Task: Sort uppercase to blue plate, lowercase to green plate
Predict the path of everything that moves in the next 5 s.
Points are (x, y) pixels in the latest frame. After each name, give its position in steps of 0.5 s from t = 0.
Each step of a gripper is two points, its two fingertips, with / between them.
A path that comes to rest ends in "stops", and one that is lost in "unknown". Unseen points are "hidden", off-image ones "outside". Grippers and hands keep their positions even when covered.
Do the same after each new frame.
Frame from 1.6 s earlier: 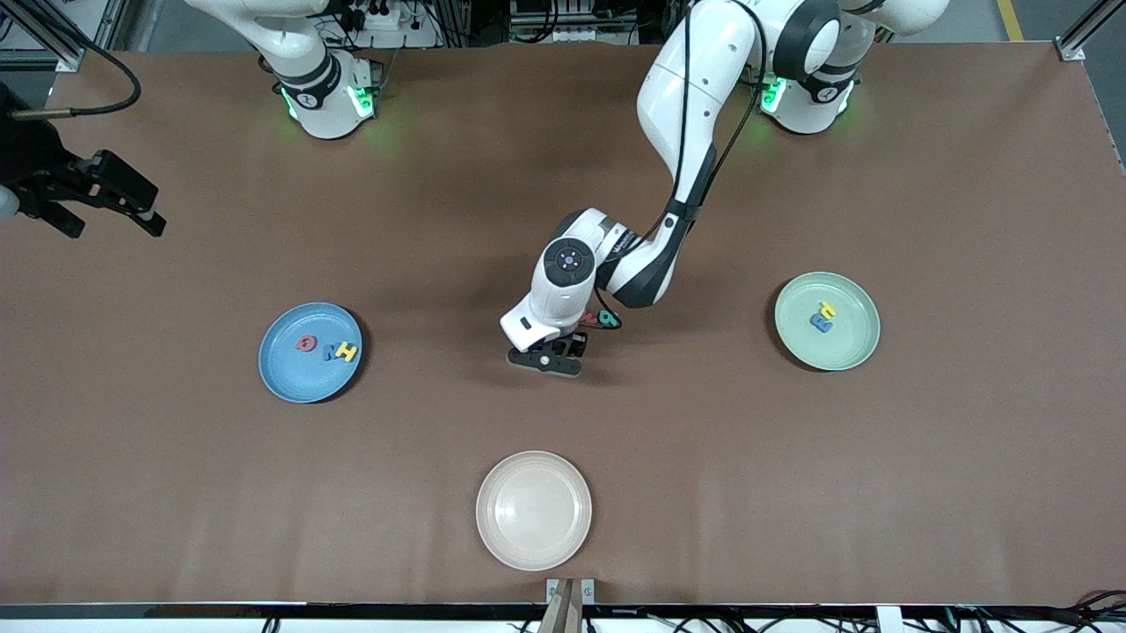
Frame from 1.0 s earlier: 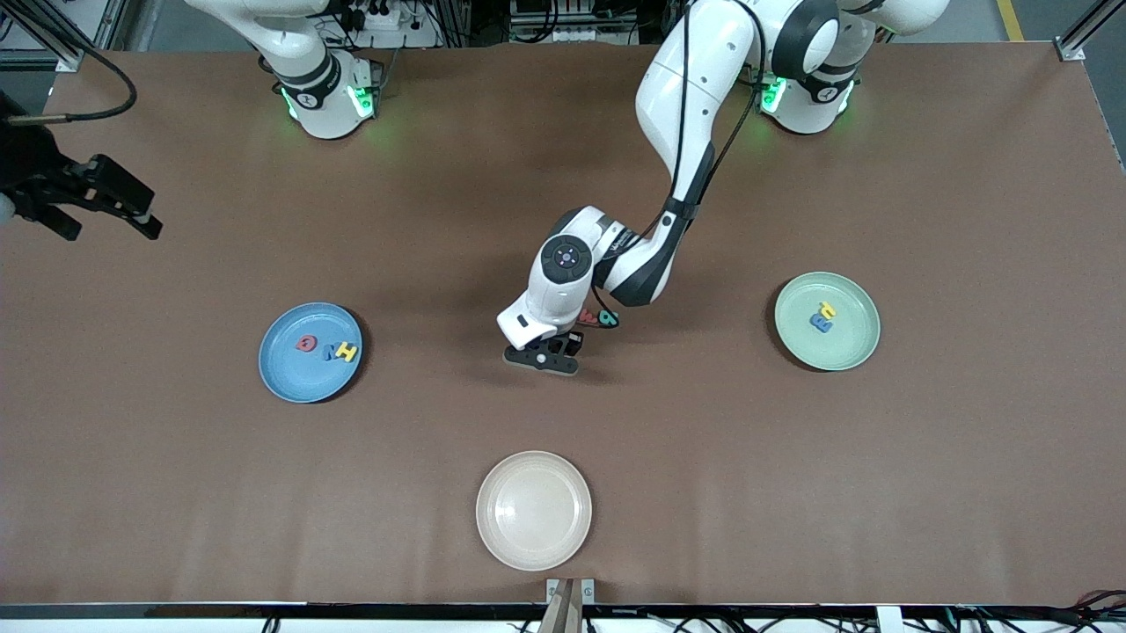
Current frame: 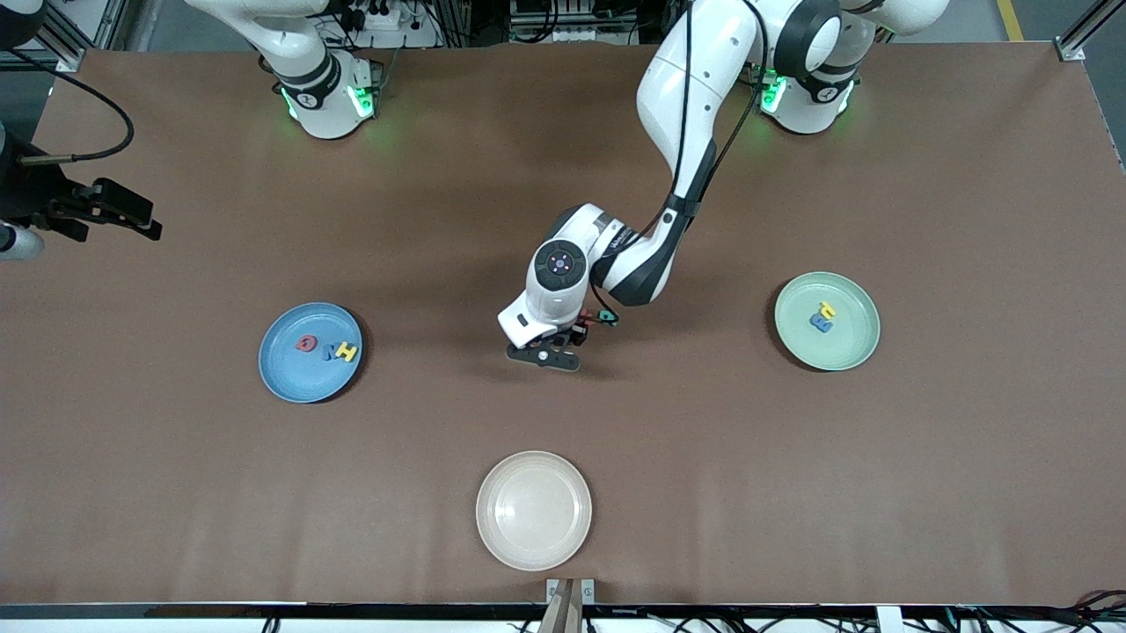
robot's left gripper: (537, 339)/(555, 342) (546, 335)/(564, 339) (591, 337)/(611, 342) (665, 335)/(684, 341) (743, 322)/(763, 330) (807, 313)/(827, 321) (818, 308)/(837, 316) (815, 311)/(849, 322) (811, 322)/(851, 333) (803, 323)/(844, 332) (789, 320)/(826, 328)
robot's right gripper: (90, 235)/(157, 234) (98, 239)/(166, 237) (193, 235)/(257, 239) (345, 248)/(400, 265) (442, 266)/(484, 295) (534, 272)/(564, 308) (577, 289)/(594, 328) (598, 294)/(609, 332) (605, 306)/(613, 338) (605, 308)/(611, 335) (610, 313)/(613, 325)

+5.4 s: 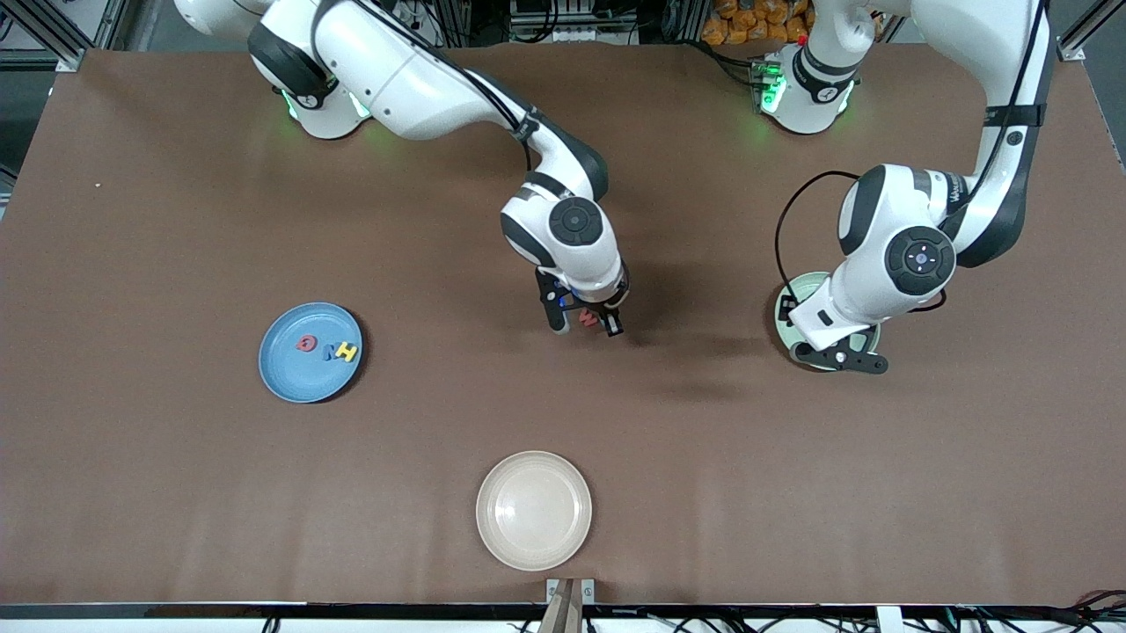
teal letter R: hidden hidden (357, 352) (342, 346) (327, 341) stops
robot's left gripper: (790, 323)/(823, 328) (737, 318)/(771, 318) (678, 314)/(709, 305) (640, 331)/(670, 318) (609, 345)/(636, 330) (584, 344)/(610, 328) (573, 337)/(599, 323) (569, 332)/(595, 317) (574, 328)/(599, 313) (577, 326)/(594, 316) (579, 324)/(590, 317)
robot's right gripper: (608, 312)/(612, 324) (511, 345)/(517, 359) (344, 350)/(356, 360) (306, 327)/(319, 333) (298, 325)/(321, 334) (236, 304)/(284, 321) (211, 289)/(272, 295) (180, 271)/(245, 275) (106, 244)/(176, 246) (53, 238)/(124, 239) (65, 243)/(136, 242)

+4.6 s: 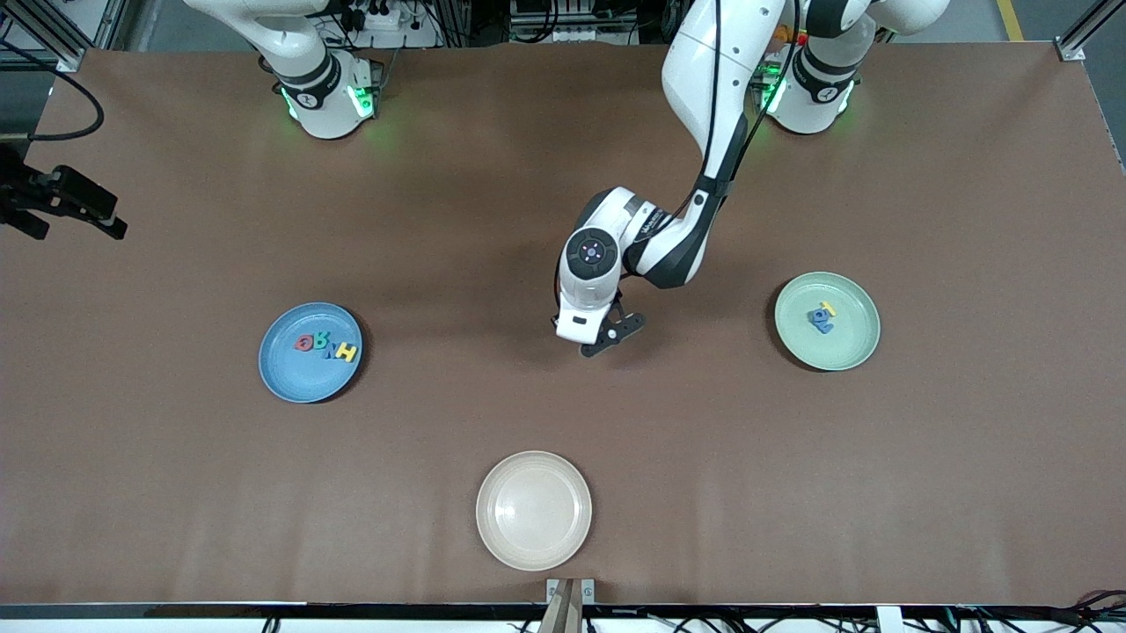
robot's left gripper: (577, 325)/(593, 316) (579, 324)/(590, 317) (607, 322)/(621, 319) (714, 324)/(728, 324) (796, 307)/(811, 309) (815, 309)/(835, 312) (846, 320)/(901, 325) (924, 326)/(990, 328) (978, 297)/(1050, 295) (976, 280)/(1047, 273) (967, 278)/(1037, 268)
robot's right gripper: (50, 234)/(122, 234) (72, 247)/(143, 245) (75, 247)/(146, 244) (87, 248)/(158, 244) (86, 249)/(158, 244) (102, 251)/(172, 243) (99, 253)/(168, 245) (96, 252)/(165, 244) (84, 249)/(154, 245) stops

